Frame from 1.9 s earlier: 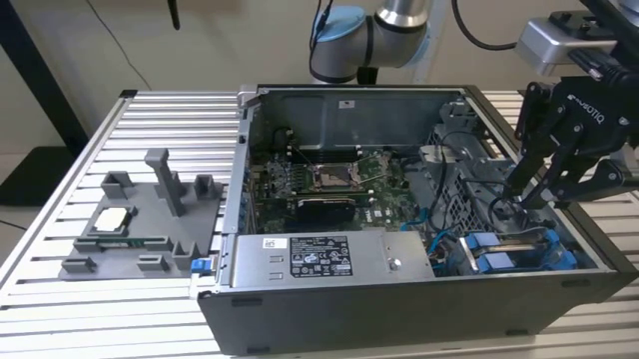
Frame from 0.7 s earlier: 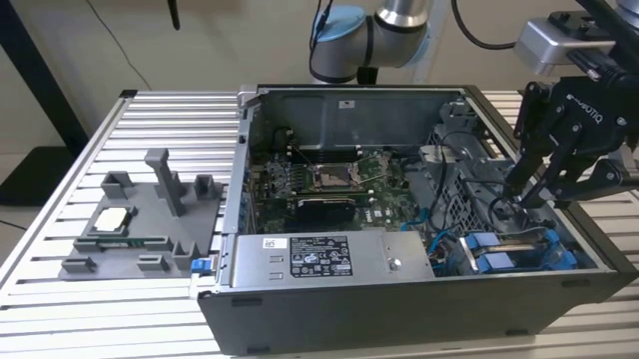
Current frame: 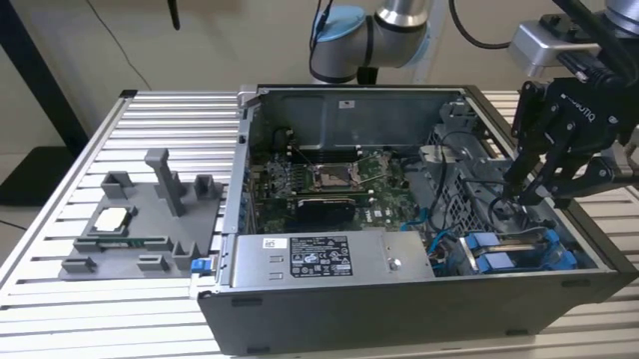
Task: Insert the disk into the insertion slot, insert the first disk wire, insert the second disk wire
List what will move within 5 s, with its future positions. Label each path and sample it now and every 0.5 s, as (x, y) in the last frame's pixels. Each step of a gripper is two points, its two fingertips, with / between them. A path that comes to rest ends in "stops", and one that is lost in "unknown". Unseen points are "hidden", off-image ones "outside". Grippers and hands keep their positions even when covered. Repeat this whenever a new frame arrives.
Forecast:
gripper: (513, 180)/(527, 202) (509, 179)/(522, 200) (506, 178)/(517, 198) (506, 181)/(514, 195) (508, 185)/(511, 191) (507, 185)/(511, 192) (508, 187)/(511, 193) (510, 190)/(514, 197) (512, 193)/(516, 200) (513, 197)/(516, 203) (512, 199)/(516, 205)

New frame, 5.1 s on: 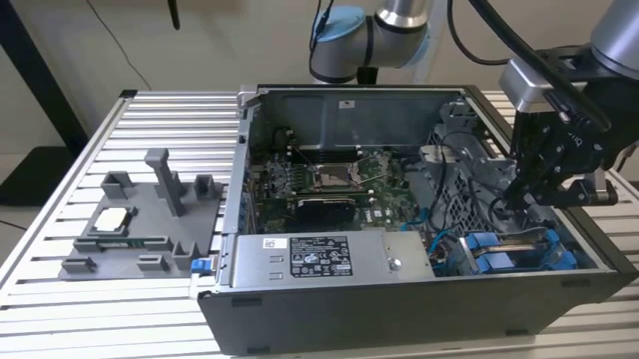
gripper: (512, 199)/(516, 206) (514, 204)/(517, 210) (521, 208)/(525, 214) (526, 212)/(530, 219) (525, 218)/(529, 224) (527, 221)/(530, 228) (527, 224)/(530, 231) (526, 226)/(530, 233) (526, 227)/(530, 234) stops

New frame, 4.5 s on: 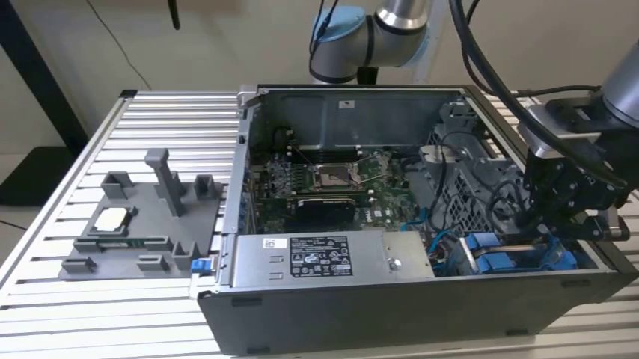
gripper: (526, 228)/(530, 235) (525, 231)/(529, 237) (525, 224)/(533, 237) (531, 217)/(539, 229) (536, 210)/(544, 223) (541, 203)/(550, 216) (543, 201)/(552, 214) (543, 201)/(552, 214) (543, 201)/(552, 214) (546, 201)/(555, 214) (550, 201)/(559, 213)

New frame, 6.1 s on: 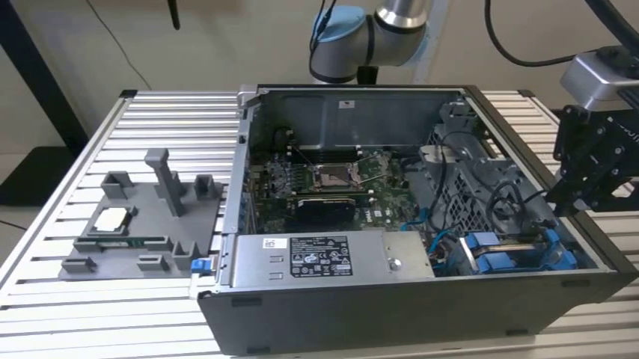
gripper: (554, 200)/(563, 213) (555, 200)/(564, 213) (557, 200)/(566, 213) (559, 200)/(568, 213) (561, 199)/(570, 211) (558, 194)/(566, 207) (558, 192)/(567, 204) (560, 191)/(568, 203) (560, 190)/(569, 202) (563, 187)/(572, 200) (565, 185)/(574, 197)

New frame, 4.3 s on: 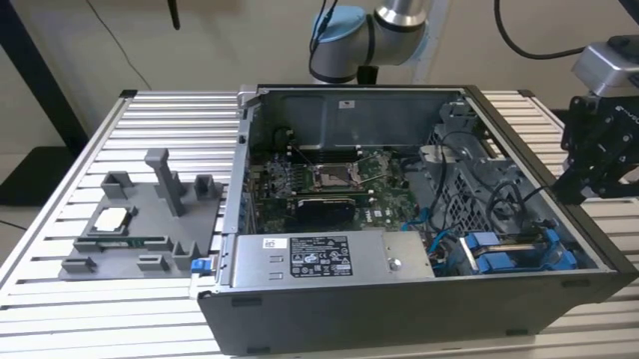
gripper: (561, 189)/(570, 202) (565, 185)/(574, 197) (564, 184)/(573, 196) (565, 185)/(573, 197) (564, 188)/(573, 200) (567, 192)/(576, 204) (568, 195)/(577, 207) (566, 196)/(575, 208) (564, 196)/(572, 209) (563, 199)/(570, 209) (564, 203)/(567, 207)

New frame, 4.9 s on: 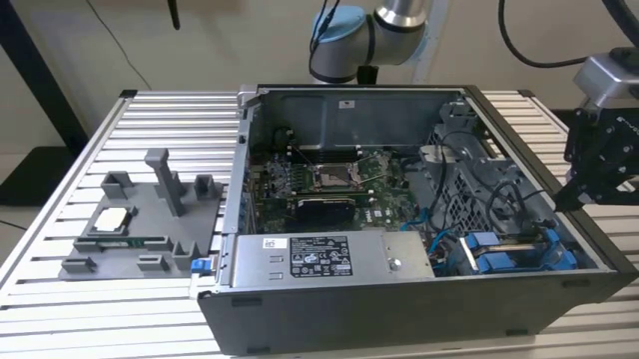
black disk power cable: (508, 200) (507, 199) (504, 197) (500, 193) (498, 193) (495, 193) (493, 193) (490, 193) stops
gripper: (564, 202)/(567, 207) (562, 200)/(565, 204) (556, 192)/(559, 196) (549, 184)/(552, 189) (539, 180)/(542, 184) (530, 179)/(533, 183) (519, 181)/(521, 185) (517, 184)/(519, 189) (515, 191)/(517, 195) (516, 195)/(519, 200) (517, 199)/(520, 204)

